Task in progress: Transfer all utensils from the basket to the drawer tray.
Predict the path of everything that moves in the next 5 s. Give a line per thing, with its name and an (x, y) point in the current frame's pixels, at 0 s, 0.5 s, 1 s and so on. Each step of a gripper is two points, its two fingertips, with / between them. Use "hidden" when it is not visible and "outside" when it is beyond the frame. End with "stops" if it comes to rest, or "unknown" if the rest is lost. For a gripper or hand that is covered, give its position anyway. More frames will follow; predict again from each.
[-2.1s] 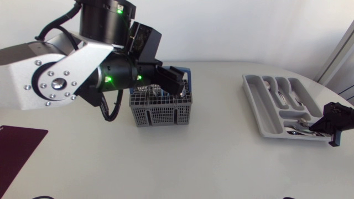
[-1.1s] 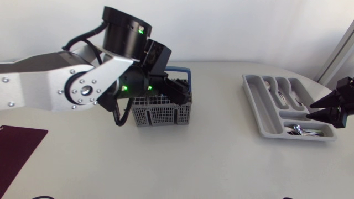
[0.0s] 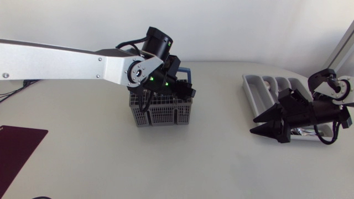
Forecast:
metal teaspoon: hidden hidden (182, 99) (185, 80) (188, 83) (192, 96) (200, 108) (218, 110) (237, 113) (266, 116) (305, 121)
robot's left gripper: (178, 89)/(192, 93) (186, 92)/(188, 93) (186, 92)/(186, 92) (184, 70)/(185, 70) (185, 64)/(185, 64) (192, 93)/(192, 93) (195, 100)/(195, 100) (193, 102)/(194, 103) (172, 77)/(188, 83) (147, 72)/(166, 79) (146, 80)/(164, 88)
robot's right gripper: (249, 133)/(253, 122) (248, 134)/(252, 123) (243, 136)/(247, 124) (238, 134)/(242, 121) (223, 125)/(227, 110) (196, 125)/(200, 108) (191, 124)/(193, 114) (191, 120)/(191, 120) (208, 123)/(209, 123) (272, 122)/(272, 122) (306, 124)/(306, 124)

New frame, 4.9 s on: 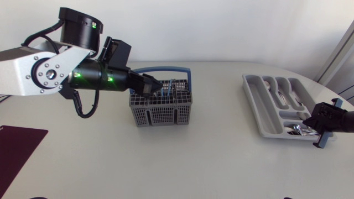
metal teaspoon: (304, 120) (311, 123) (309, 127) (307, 131) (307, 131) (307, 131) (307, 131) (307, 131) (307, 131) (307, 131) hidden
metal teaspoon: (157, 99) hidden hidden hidden hidden (156, 99) (156, 99) (156, 98) (157, 88) (165, 82) (193, 110)
robot's left gripper: (146, 79)/(164, 86) (143, 83)/(162, 91) (143, 87)/(162, 95) (146, 90)/(164, 94) (151, 94)/(163, 95) (151, 93)/(156, 93) (155, 93)/(158, 93) (158, 93)/(158, 93) (155, 78)/(155, 78) (160, 69)/(160, 69) (194, 106)/(194, 106)
robot's right gripper: (302, 125)/(302, 125) (314, 126)/(316, 122) (314, 130)/(320, 118) (283, 123)/(292, 110) (258, 123)/(267, 109) (251, 126)/(259, 112) (250, 126)/(258, 111) (249, 126)/(257, 111) (247, 123)/(256, 108) (236, 126)/(245, 109) (220, 137)/(225, 117)

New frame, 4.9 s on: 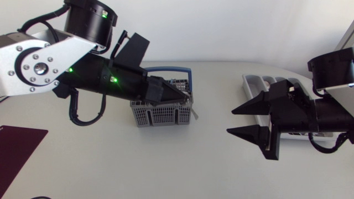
metal teaspoon: (191, 107) (201, 125) (205, 133) (204, 133) (218, 132) (275, 123) (303, 121) (308, 125) (306, 129) stops
robot's left gripper: (188, 99)/(188, 99) (202, 124)/(202, 124) (205, 130)/(205, 130) (205, 130)/(205, 130) (188, 97)/(203, 110) (159, 76)/(179, 85) (158, 79)/(178, 89) (151, 81)/(171, 91) (150, 83)/(170, 93) (156, 87)/(171, 97) (163, 85)/(170, 90)
robot's right gripper: (226, 133)/(231, 114) (205, 145)/(208, 123) (201, 140)/(203, 127) (199, 140)/(199, 139) (214, 141)/(214, 141) (271, 126)/(271, 126) (307, 126)/(307, 126) (307, 133)/(309, 129) (310, 131)/(319, 117) (268, 124)/(278, 109) (256, 124)/(265, 110)

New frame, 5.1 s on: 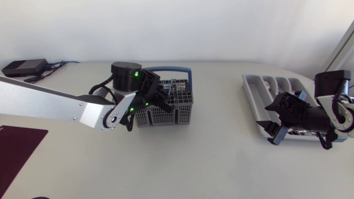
light blue straw: (164, 98) (164, 96) (163, 84) (168, 78) (183, 95) (185, 98) (185, 97) (197, 103) (251, 95) (270, 94) (262, 106)
robot's left gripper: (164, 86)/(170, 89) (167, 87)/(168, 87) (163, 70)/(163, 71) (170, 68)/(171, 69) (183, 78)/(184, 78) (185, 81)/(186, 81) (185, 81)/(186, 81) (167, 54)/(184, 54) (154, 56)/(174, 60) (159, 74)/(177, 85) (163, 77)/(181, 91)
robot's right gripper: (256, 124)/(265, 110) (252, 125)/(261, 111) (248, 124)/(257, 109) (235, 126)/(243, 110) (200, 117)/(209, 101) (185, 119)/(192, 109) (185, 116)/(186, 115) (198, 120)/(199, 119) (249, 108)/(249, 108) (266, 105)/(267, 105) (260, 113)/(264, 113)

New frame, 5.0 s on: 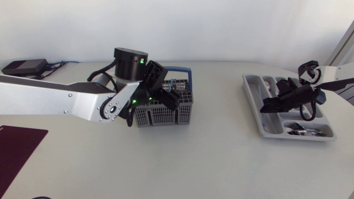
light blue straw: (169, 96) (169, 96) hidden (167, 94) (164, 85) (166, 77) (173, 84) (181, 91) (183, 93) (185, 95) (233, 81)
robot's left gripper: (163, 77)/(181, 91) (163, 80)/(178, 91) (173, 82)/(177, 85) (171, 81)/(171, 81) (168, 69)/(168, 69) (166, 52)/(166, 52) (175, 52)/(175, 52) (183, 66)/(184, 66) (184, 66)/(185, 66) (174, 57)/(187, 54) (129, 33)/(147, 25)
robot's right gripper: (260, 113)/(264, 113) (255, 113)/(267, 113) (251, 113)/(264, 114) (248, 111)/(261, 111) (246, 110)/(259, 109) (237, 104)/(250, 99) (206, 106)/(217, 95) (181, 112)/(190, 103) (181, 109)/(184, 107) (183, 111)/(183, 111) (228, 95)/(228, 95)

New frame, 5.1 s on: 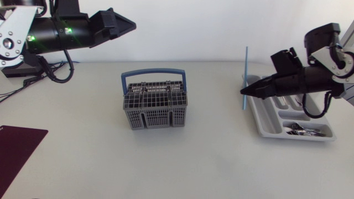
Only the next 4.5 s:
gray cutlery basket with blue handle: (155, 102) (155, 102) (155, 102) (162, 102) (172, 101) (173, 102) stops
light blue straw: (245, 78) (269, 92) (266, 102) (260, 107) stops
robot's left gripper: (119, 32)/(137, 24) (96, 57)/(117, 56) (96, 80)/(116, 81) (109, 92)/(128, 94) (124, 91)/(143, 95) (125, 90)/(143, 95) (126, 90)/(145, 95) (126, 95)/(145, 101) (128, 99)/(147, 105) (129, 102)/(148, 109)
robot's right gripper: (241, 93)/(242, 93) (265, 103)/(266, 103) (263, 110)/(265, 111) (252, 104)/(265, 103) (214, 104)/(227, 100) (201, 109)/(213, 104) (201, 114)/(214, 107) (203, 112)/(216, 105) (206, 111)/(219, 104) (208, 110)/(222, 102)

